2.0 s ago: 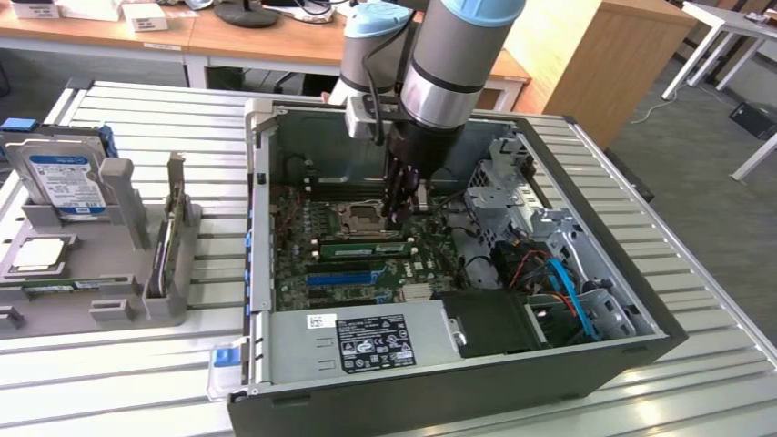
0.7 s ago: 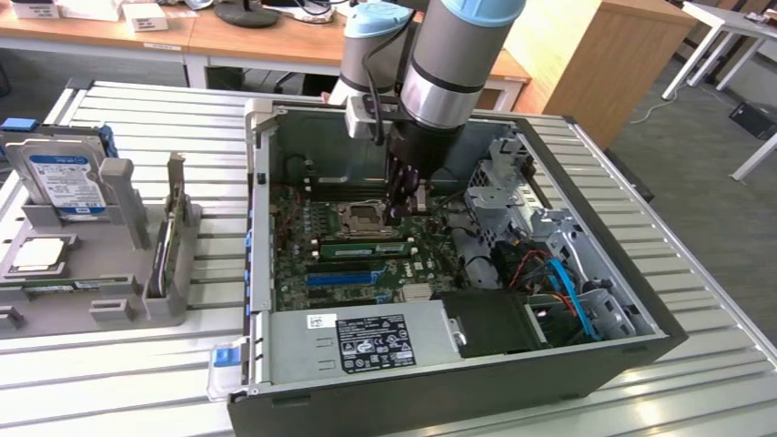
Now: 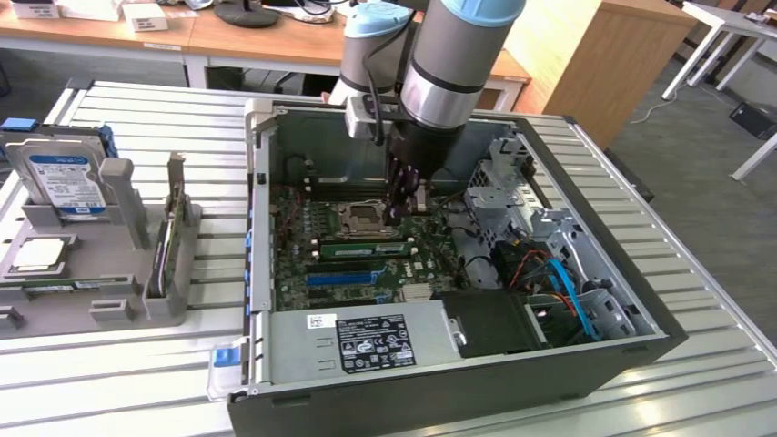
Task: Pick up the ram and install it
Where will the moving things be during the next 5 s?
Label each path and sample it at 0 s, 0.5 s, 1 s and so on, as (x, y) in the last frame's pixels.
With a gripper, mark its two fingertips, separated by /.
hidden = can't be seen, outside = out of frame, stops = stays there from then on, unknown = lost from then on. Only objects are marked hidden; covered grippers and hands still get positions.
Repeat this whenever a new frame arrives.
black robot gripper: (391, 225)/(390, 221) (395, 225)/(394, 221) (399, 225)/(398, 221) (406, 225)/(404, 221) (411, 225)/(410, 221) (415, 225)/(413, 221) (417, 225)/(415, 221) stops

